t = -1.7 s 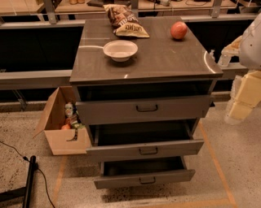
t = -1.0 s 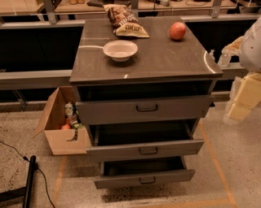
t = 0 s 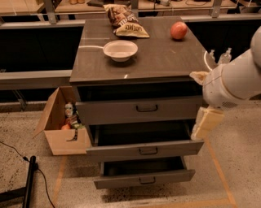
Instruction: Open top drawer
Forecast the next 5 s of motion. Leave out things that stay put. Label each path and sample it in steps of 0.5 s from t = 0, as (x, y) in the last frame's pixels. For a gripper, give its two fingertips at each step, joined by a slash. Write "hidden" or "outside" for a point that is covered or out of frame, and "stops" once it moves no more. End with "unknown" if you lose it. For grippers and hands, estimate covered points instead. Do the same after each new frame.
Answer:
robot gripper with yellow fingers: (190, 74)/(195, 138) (182, 83)/(187, 142) (175, 91)/(179, 146) (173, 91)/(177, 143) (171, 91)/(176, 140) (168, 91)/(174, 137) (164, 89)/(171, 133) (161, 89)/(169, 131) (159, 92)/(167, 129) (159, 94)/(164, 124) (159, 95)/(160, 115)

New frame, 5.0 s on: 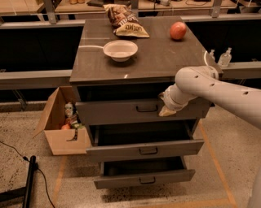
gray top drawer: (144, 106) (145, 108) (146, 111) (146, 112) (146, 112) (146, 112) (146, 112) (146, 113) (147, 115) stops
robot gripper with yellow fingers: (159, 95)/(160, 115) (159, 100)/(163, 120) (160, 105)/(165, 126) (160, 100)/(169, 128) (160, 94)/(172, 131) (160, 94)/(173, 133) (160, 103)/(170, 134) (159, 110)/(166, 133) (160, 104)/(170, 134) (161, 96)/(175, 135) (161, 94)/(172, 128)

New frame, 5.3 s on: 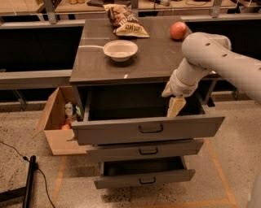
gray top drawer: (147, 116) (147, 116) (147, 116) (147, 116) (148, 119) (149, 122) (150, 125) (152, 132) (153, 136) stops
robot gripper with yellow fingers: (163, 95)/(169, 118) (164, 100)/(166, 108) (162, 105)/(164, 108) (161, 112)/(162, 115) (159, 119)/(161, 123) (159, 125)/(161, 129) (158, 131)/(161, 135) (156, 143)/(159, 147) (156, 152)/(158, 156) (161, 147)/(164, 151) (170, 140)/(173, 143)

